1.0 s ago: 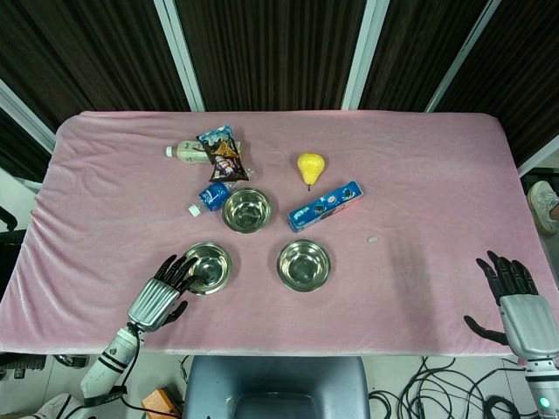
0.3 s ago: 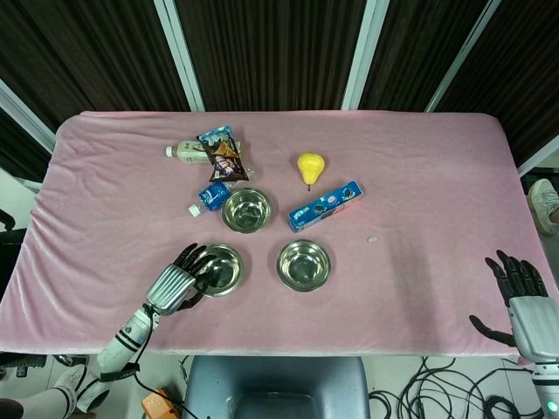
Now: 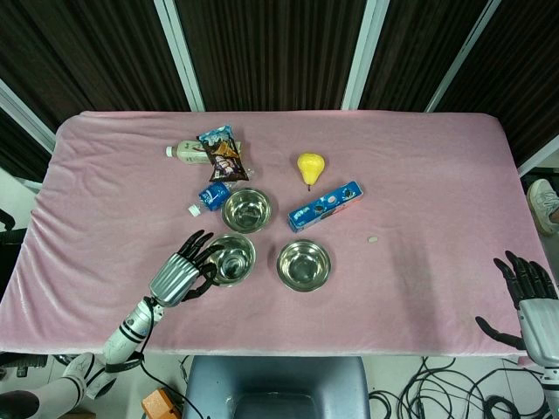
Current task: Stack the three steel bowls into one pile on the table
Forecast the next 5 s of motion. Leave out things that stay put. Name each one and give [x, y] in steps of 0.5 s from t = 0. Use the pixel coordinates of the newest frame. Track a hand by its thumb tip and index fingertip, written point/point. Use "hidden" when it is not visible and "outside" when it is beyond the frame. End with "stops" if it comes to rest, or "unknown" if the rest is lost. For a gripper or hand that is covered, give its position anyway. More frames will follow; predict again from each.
steel bowl: [229, 259] [240, 213] [241, 200] [247, 209] stops
steel bowl: [303, 265] [303, 265] [303, 265] [303, 265] [303, 265] [303, 265] [302, 265] [303, 240] [269, 215] [251, 210] [248, 210]
left robot hand: [207, 267]/[224, 247] [218, 223]/[232, 202] [224, 213]/[232, 189] [239, 236]/[253, 200] [149, 270]/[159, 230] [95, 277]/[97, 236] [81, 280]/[80, 238] [74, 282]/[71, 240] [57, 286]/[48, 242] [46, 289]/[32, 247] [47, 296]/[34, 252]
right robot hand: [476, 318]/[494, 259] [484, 318]/[506, 258] [500, 319]/[528, 258] [489, 319]/[513, 258] [413, 316]/[406, 260] [321, 301]/[306, 254] [307, 291]/[291, 249] [292, 258]/[275, 218] [252, 229]/[235, 193] [244, 228]/[227, 196] [303, 264]/[281, 216]

